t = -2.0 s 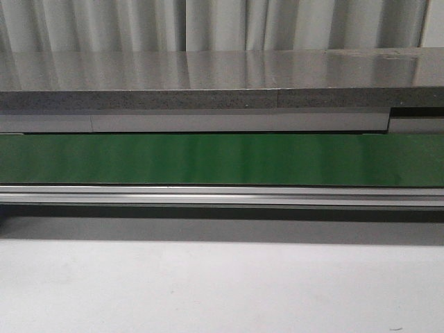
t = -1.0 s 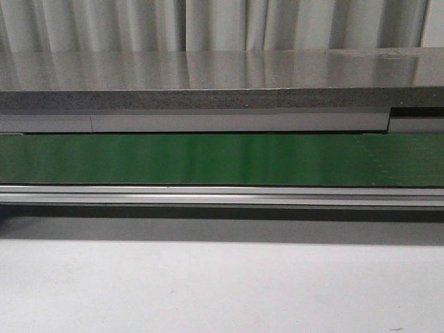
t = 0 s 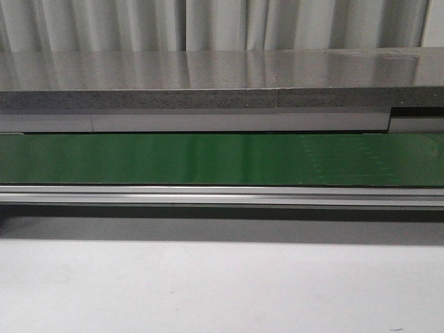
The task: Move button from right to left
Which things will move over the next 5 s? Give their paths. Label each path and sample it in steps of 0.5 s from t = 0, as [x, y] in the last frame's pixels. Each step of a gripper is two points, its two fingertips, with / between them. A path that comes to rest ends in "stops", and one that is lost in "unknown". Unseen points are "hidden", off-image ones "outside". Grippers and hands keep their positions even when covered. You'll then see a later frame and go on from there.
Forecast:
black push button with yellow cap: hidden hidden hidden hidden hidden hidden hidden hidden hidden [438, 141] [423, 148]

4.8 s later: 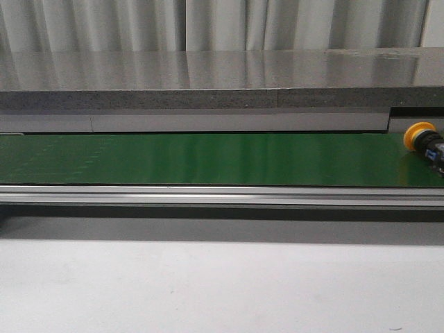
black push button with yellow cap: [433, 147] [407, 150] [371, 150] [339, 149] [307, 149] [276, 149] [245, 149] [213, 149] [182, 149] [151, 149] [121, 150]
black gripper: outside outside outside outside outside outside outside outside outside [0, 69]/[64, 61] [42, 115]/[112, 105]

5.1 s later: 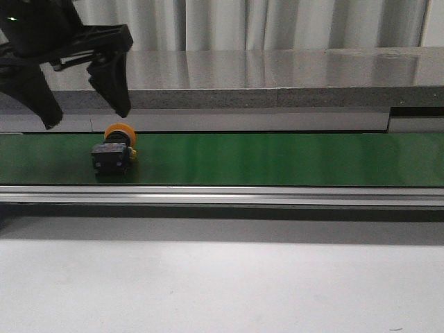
black push button with yellow cap: [114, 150] [99, 146] [83, 143] hidden hidden hidden hidden hidden hidden hidden hidden
black gripper: [52, 126]/[124, 116] [60, 137]/[116, 131] [69, 148]/[108, 146] outside outside outside outside outside outside outside outside

